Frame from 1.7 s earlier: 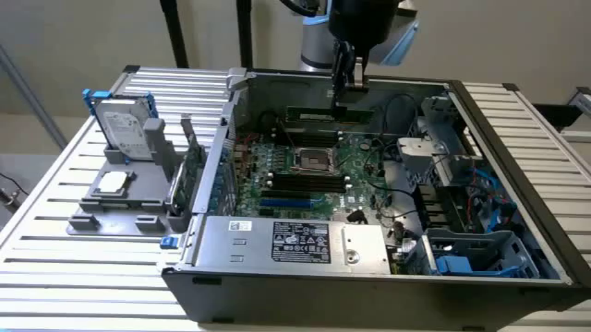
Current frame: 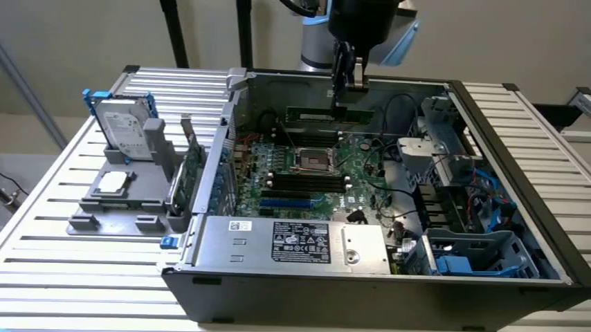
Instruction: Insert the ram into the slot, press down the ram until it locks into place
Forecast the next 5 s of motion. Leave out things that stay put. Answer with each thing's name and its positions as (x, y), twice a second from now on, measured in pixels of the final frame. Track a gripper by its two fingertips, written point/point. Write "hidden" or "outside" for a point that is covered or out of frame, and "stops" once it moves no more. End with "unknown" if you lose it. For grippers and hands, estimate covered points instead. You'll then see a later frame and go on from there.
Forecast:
green RAM stick: (329, 115) (325, 119) (322, 123) (319, 127) (318, 131) (318, 135) (317, 139) (316, 143) (314, 148) (312, 152) (311, 155)
gripper: (340, 107)/(340, 108) (339, 109)/(339, 110) (334, 114)/(335, 115) (330, 118)/(330, 119) (329, 122)/(329, 123) (328, 126)/(328, 127) (327, 130)/(327, 131) (326, 134)/(326, 135) (324, 138)/(324, 139) (321, 142)/(321, 143) (319, 145)/(319, 146)

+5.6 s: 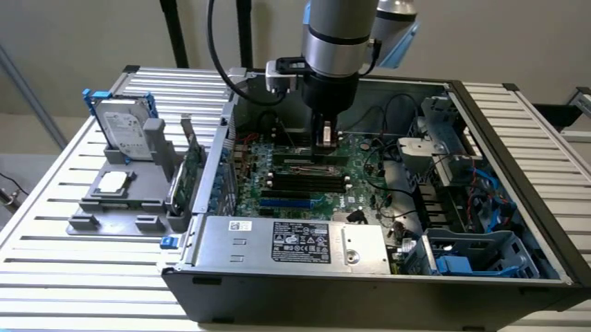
green RAM stick: (310, 160) (309, 164) (309, 168) (308, 172) stops
gripper: (318, 149)/(318, 150) (317, 152)/(317, 153) (317, 156)/(317, 157) (316, 159)/(316, 160) (316, 162)/(316, 163) stops

